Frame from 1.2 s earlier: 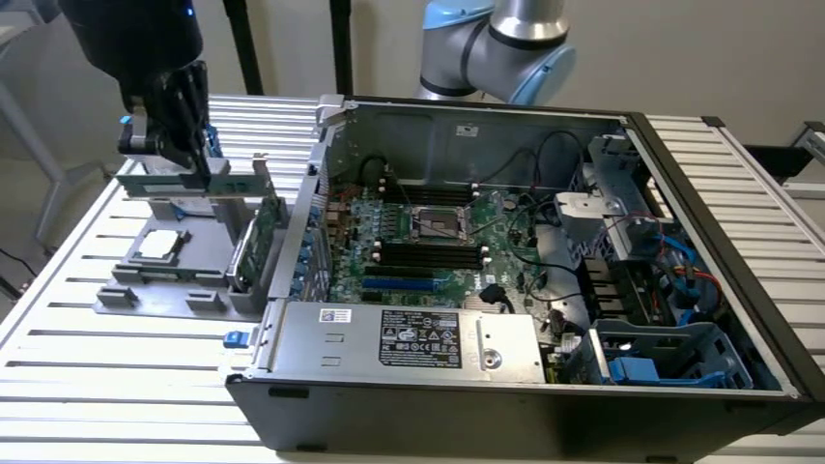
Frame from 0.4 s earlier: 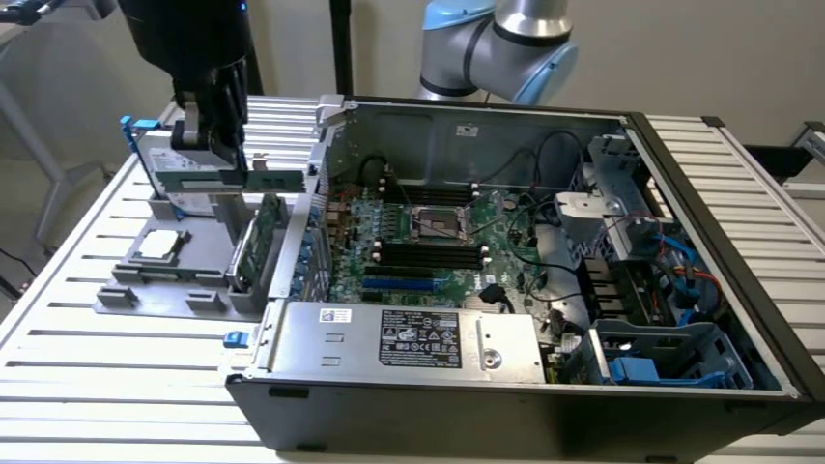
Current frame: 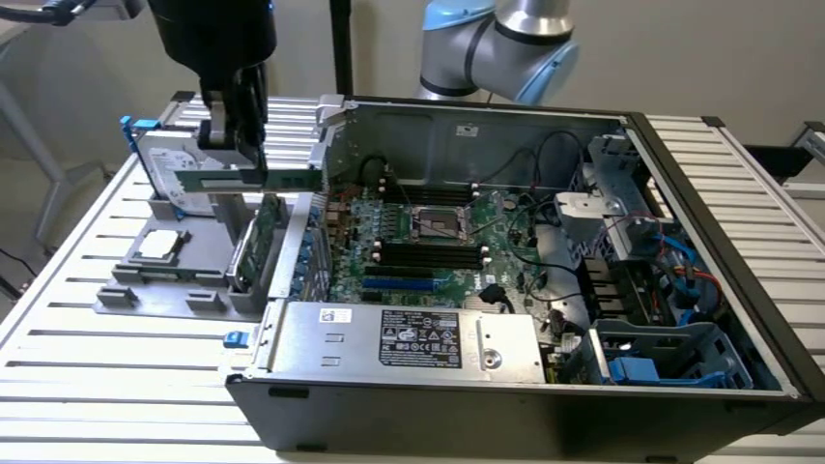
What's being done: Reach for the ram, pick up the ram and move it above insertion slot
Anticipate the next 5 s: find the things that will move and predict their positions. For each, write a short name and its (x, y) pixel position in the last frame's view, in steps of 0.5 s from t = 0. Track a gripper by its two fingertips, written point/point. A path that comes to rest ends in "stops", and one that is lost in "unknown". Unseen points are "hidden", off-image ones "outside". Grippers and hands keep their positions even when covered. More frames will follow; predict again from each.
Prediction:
green RAM stick: (250, 180) (274, 180) (298, 179) (322, 179) (346, 180) (370, 181) (391, 181) (413, 181) (434, 182) stops
gripper: (261, 180)/(260, 182) (285, 180)/(285, 182) (309, 180)/(309, 182) (333, 180)/(333, 182) (357, 180)/(357, 183) (381, 181)/(381, 183) (405, 182)/(405, 184) (428, 183)/(428, 185) (446, 182)/(447, 184) stops

